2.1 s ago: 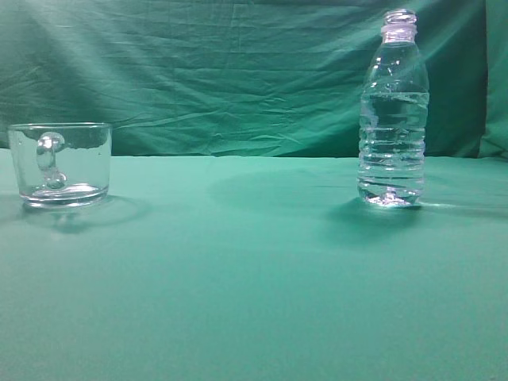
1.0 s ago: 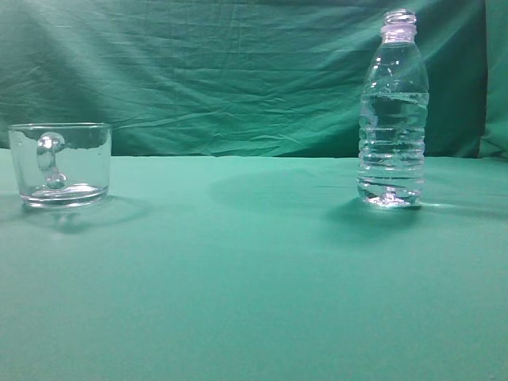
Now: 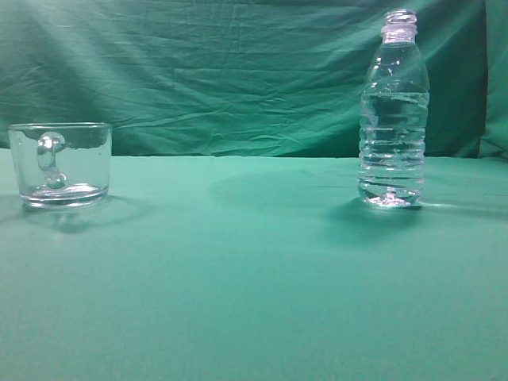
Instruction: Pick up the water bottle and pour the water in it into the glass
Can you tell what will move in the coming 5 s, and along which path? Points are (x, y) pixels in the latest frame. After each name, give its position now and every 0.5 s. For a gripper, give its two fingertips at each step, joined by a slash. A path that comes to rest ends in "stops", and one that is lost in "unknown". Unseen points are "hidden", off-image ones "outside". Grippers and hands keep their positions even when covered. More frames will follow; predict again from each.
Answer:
clear plastic water bottle: (394, 112) (394, 112) (394, 112) (394, 112) (394, 112) (394, 112) (393, 112) (393, 112) (391, 112) (381, 109) (367, 64)
robot's right gripper: outside outside (481, 1)/(494, 3) (396, 73)/(459, 73) (364, 113)/(421, 113) (346, 133)/(400, 134) (349, 134)/(394, 135) (354, 134)/(389, 135) (356, 134)/(387, 135) (349, 134)/(376, 134) (333, 87)/(358, 83)

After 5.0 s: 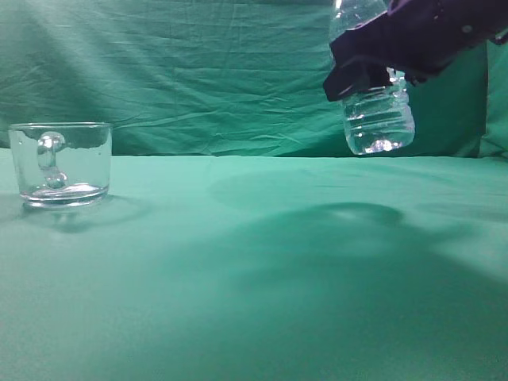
clear plastic water bottle: (367, 64) (280, 24) (217, 35) (180, 65) (152, 81) (144, 88) (138, 97) (138, 106) (136, 97) (135, 85) (139, 86)
robot's right gripper: (333, 87)/(358, 83) (264, 31)/(285, 24) (207, 61)/(224, 51) (172, 97)/(185, 81) (151, 107)/(161, 89) (149, 123)/(154, 102) (146, 125)/(147, 102) (149, 134)/(144, 110) (147, 120)/(141, 98) (145, 110)/(140, 88) (152, 112)/(145, 91)

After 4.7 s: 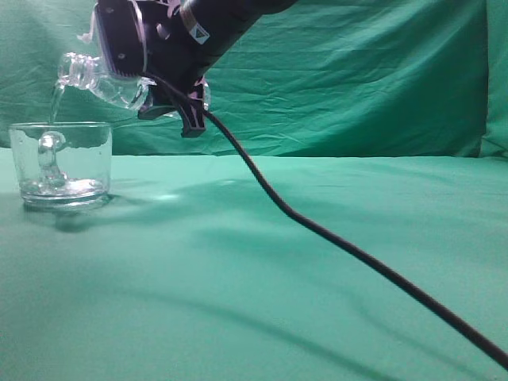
clear plastic water bottle: (136, 85) (141, 87) (143, 86) (144, 83) (179, 54) (225, 21) (311, 4) (419, 5) (436, 18) (415, 47) (409, 75)
robot's right gripper: (146, 110)/(141, 89) (153, 112)/(146, 91) (153, 112)/(146, 91) (149, 112)/(150, 92) (168, 96)/(185, 87) (205, 37)/(227, 35) outside outside/(399, 1) (406, 34)/(421, 34) (371, 86)/(386, 88) (365, 126)/(379, 126)

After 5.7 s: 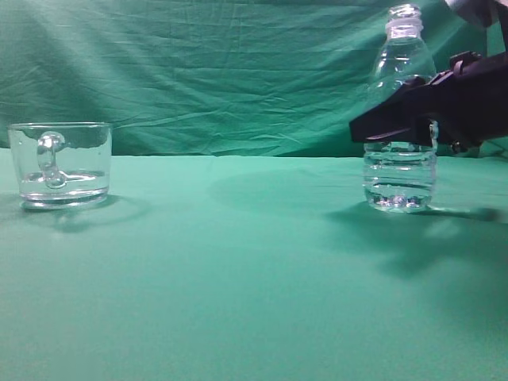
robot's right gripper: (362, 130)/(383, 132) (357, 110)/(392, 123) (366, 26)/(403, 39) outside outside stops

